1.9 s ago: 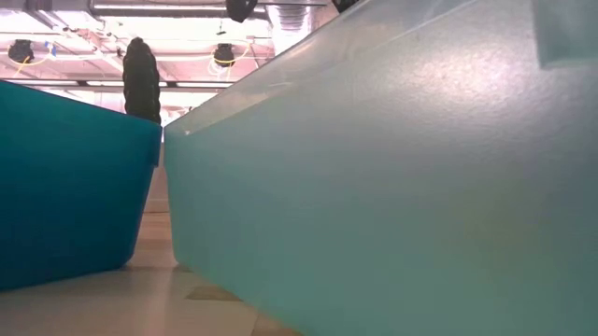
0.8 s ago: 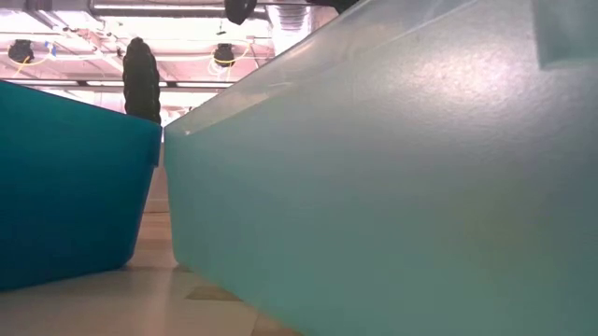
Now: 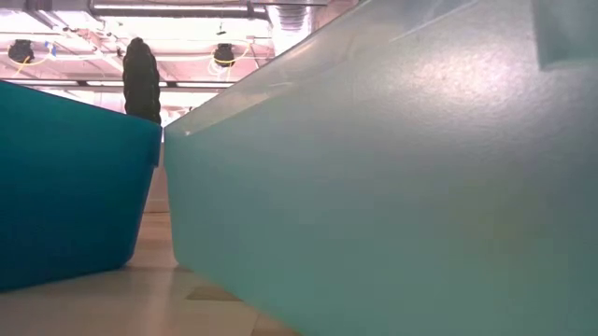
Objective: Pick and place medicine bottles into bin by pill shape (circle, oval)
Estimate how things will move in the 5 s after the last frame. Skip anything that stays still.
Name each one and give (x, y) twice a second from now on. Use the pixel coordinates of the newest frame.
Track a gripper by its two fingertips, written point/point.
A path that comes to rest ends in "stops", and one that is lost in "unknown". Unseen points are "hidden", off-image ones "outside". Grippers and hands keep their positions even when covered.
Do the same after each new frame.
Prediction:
amber medicine bottle: hidden (17, 13) (22, 71) (45, 39) (58, 21) hidden hidden hidden hidden hidden hidden
black robot gripper: outside outside (47, 43)/(17, 93) (63, 16)/(34, 68) (73, 0)/(45, 52) outside outside outside outside outside outside

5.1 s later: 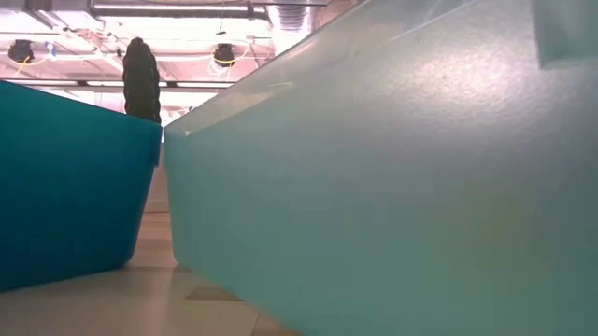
amber medicine bottle: hidden hidden hidden hidden hidden hidden hidden (218, 1) (93, 21) (0, 17) hidden

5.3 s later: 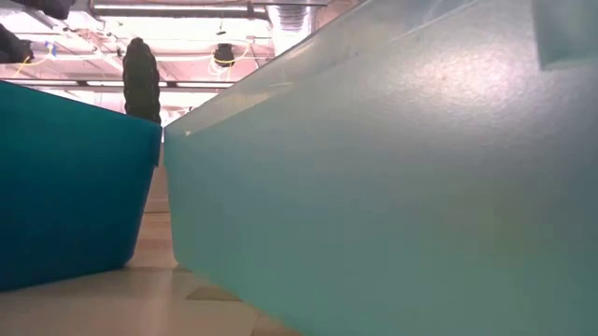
black robot gripper: outside outside outside outside (271, 101)/(306, 91) (278, 126)/(314, 117) (290, 168)/(327, 159) (293, 201)/(328, 196) (296, 216)/(326, 212) (296, 210)/(322, 206) outside

